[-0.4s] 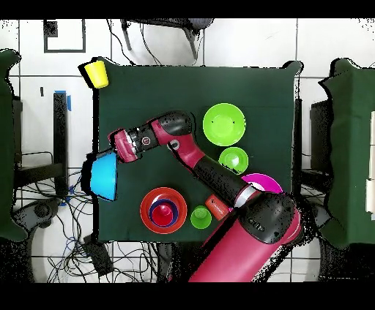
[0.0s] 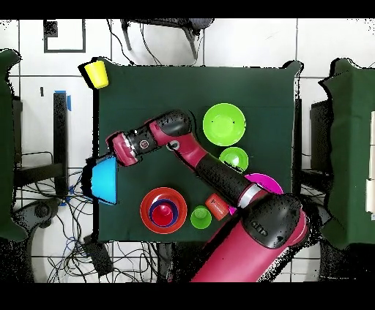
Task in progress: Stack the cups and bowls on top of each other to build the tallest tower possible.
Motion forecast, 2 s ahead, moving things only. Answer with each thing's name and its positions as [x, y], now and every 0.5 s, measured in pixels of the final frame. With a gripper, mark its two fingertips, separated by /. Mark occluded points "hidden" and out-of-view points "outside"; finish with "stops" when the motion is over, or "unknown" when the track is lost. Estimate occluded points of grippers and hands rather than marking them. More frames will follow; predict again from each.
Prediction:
blue bowl: [104, 180] [109, 183] [112, 177] [111, 168] [111, 163]
gripper: [96, 165]/[96, 165] [97, 168]/[97, 168] [98, 163]/[98, 163] [94, 148]/[94, 148] [91, 150]/[91, 150]

